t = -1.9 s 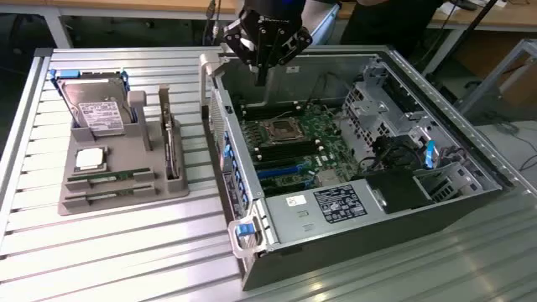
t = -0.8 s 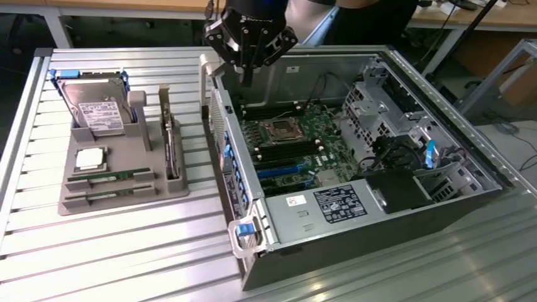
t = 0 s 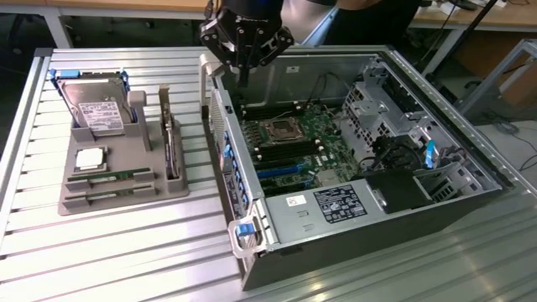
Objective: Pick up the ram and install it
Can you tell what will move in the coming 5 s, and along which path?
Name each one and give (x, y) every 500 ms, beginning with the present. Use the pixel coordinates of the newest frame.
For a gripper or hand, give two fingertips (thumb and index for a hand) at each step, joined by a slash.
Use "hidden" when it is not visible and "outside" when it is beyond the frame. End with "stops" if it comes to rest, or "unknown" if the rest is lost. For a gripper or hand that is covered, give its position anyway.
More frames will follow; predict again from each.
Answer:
human hand on the left: outside (431, 27)/(432, 36) (427, 45)/(429, 53) (425, 75)/(429, 82) (437, 97)/(442, 104) (477, 131)/(485, 141) outside outside outside outside outside
human hand on the right: outside outside outside outside (474, 107)/(481, 115) (514, 137)/(523, 144) outside outside outside outside outside
gripper: (243, 84)/(243, 84) (242, 84)/(242, 84) (240, 84)/(239, 84) (238, 85)/(237, 85) (236, 85)/(236, 85) (235, 85)/(235, 85) (235, 85)/(235, 85) (234, 85)/(234, 85) (232, 85)/(232, 85) stops

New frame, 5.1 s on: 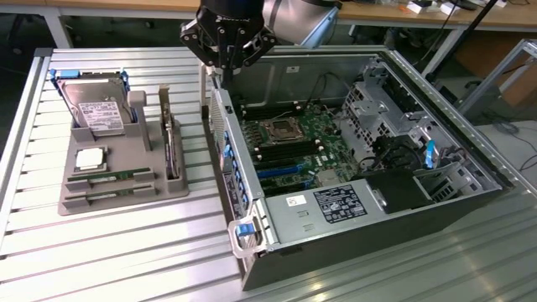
gripper: (228, 85)/(228, 85) (228, 85)/(228, 85) (227, 85)/(226, 85) (226, 85)/(226, 85) (225, 85)/(225, 85) (224, 85)/(223, 85) (222, 85)/(222, 85) (221, 86)/(221, 86) (219, 86)/(219, 86) stops

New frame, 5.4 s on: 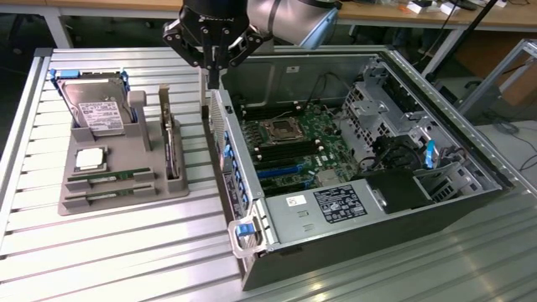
gripper: (215, 86)/(215, 86) (213, 86)/(213, 86) (211, 86)/(210, 86) (209, 86)/(208, 86) (207, 86)/(207, 86) (206, 86)/(206, 86) (205, 87)/(205, 87) (204, 87)/(204, 87) stops

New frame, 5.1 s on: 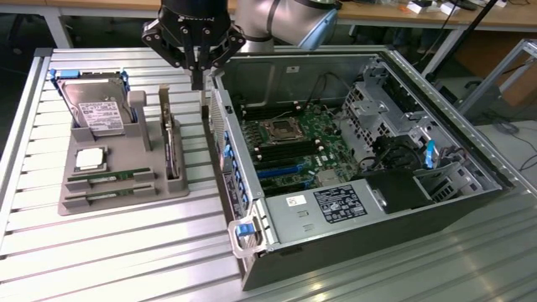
gripper: (200, 87)/(200, 87) (198, 87)/(197, 87) (196, 87)/(196, 87) (194, 87)/(194, 87) (193, 87)/(192, 87) (191, 87)/(191, 87) (190, 87)/(189, 87) (188, 88)/(188, 88) (187, 88)/(187, 88) stops

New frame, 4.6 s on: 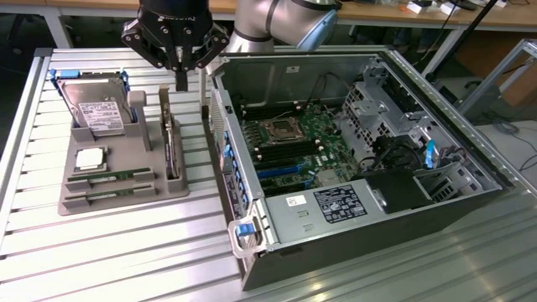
gripper: (185, 88)/(185, 88) (183, 88)/(183, 88) (181, 88)/(181, 88) (179, 88)/(179, 88) (176, 88)/(176, 88) (174, 88)/(174, 88) (172, 88)/(172, 88) (170, 89)/(169, 89) (165, 89)/(165, 89) (161, 89)/(161, 89) (154, 90)/(154, 90)

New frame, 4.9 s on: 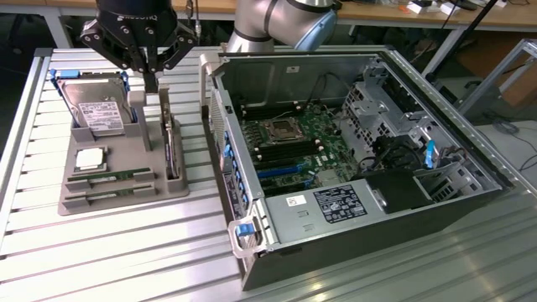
gripper: (155, 89)/(155, 89) (149, 90)/(149, 90) (145, 90)/(144, 90) (142, 90)/(141, 90) (137, 91)/(137, 91) (134, 91)/(134, 91) (130, 91)/(129, 91) (125, 91)/(125, 91) (125, 93)/(124, 93) (125, 98)/(124, 98) (125, 99)/(124, 99)

